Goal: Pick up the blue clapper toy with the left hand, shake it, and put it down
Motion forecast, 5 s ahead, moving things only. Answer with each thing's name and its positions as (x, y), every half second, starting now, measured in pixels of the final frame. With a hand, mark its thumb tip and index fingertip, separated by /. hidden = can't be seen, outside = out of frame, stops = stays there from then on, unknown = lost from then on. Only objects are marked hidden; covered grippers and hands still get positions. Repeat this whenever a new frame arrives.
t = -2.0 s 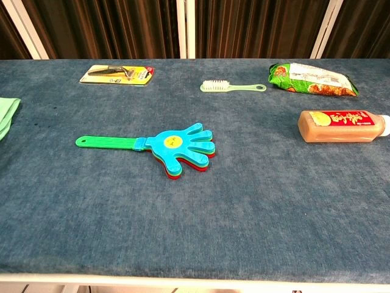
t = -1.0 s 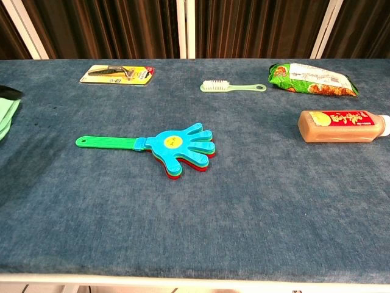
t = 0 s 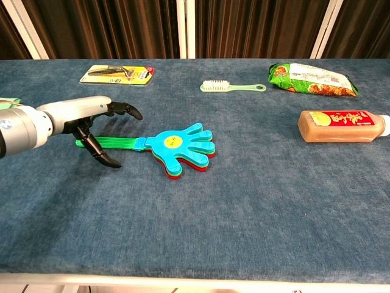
blue hand-shaped clapper toy: (158, 146) (159, 145) (159, 139) (159, 123) (156, 104) (158, 94) (119, 39) (67, 2) (109, 45) (111, 63) (37, 0)
left robot hand: (121, 165)/(143, 118) (131, 158)/(140, 133) (133, 142)/(136, 128) (134, 126)/(134, 112) (129, 140)/(138, 103) (127, 136)/(121, 99) (110, 94)/(109, 74) (88, 35)/(95, 32) (97, 61)/(94, 53) (90, 74)/(88, 59) (60, 26)/(64, 10)

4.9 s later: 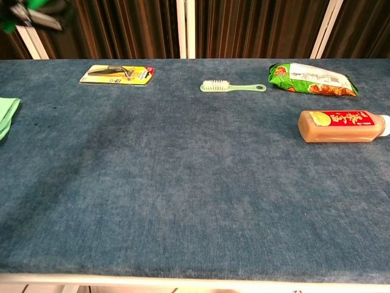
blue hand-shaped clapper toy: (40, 0) (24, 0) (130, 126) (75, 47) (65, 0) (135, 130) (58, 0) (97, 5) (133, 94) (150, 77) (183, 125)
left robot hand: (63, 27)/(66, 10) (50, 22)/(58, 10) (88, 123)/(89, 109) (79, 55)/(84, 45) (83, 38)/(82, 27) (93, 126)/(93, 110) (82, 29)/(85, 18) (86, 54)/(85, 40) (96, 105)/(93, 91) (118, 106)/(110, 91) (126, 108)/(130, 73)

